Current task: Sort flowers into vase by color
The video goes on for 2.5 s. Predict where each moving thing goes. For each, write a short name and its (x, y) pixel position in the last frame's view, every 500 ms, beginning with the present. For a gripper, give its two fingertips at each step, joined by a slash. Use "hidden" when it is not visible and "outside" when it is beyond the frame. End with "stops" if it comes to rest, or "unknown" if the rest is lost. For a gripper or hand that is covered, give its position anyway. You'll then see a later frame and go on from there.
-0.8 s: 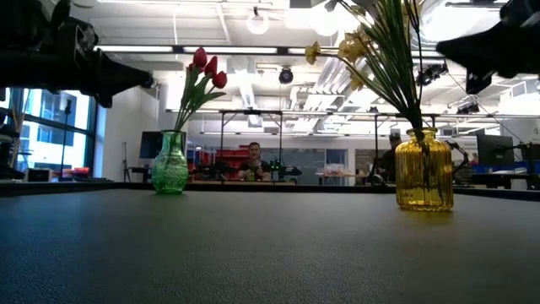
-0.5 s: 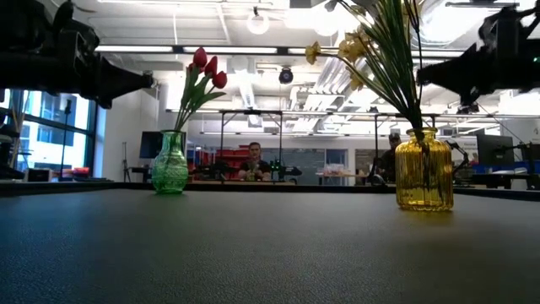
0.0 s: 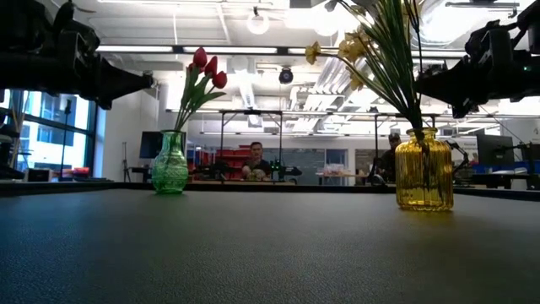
left gripper: (154, 82)/(152, 82) (154, 82)/(152, 82) (154, 82)/(152, 82) (151, 79)/(149, 79) (149, 75)/(147, 75) (147, 73)/(145, 73)

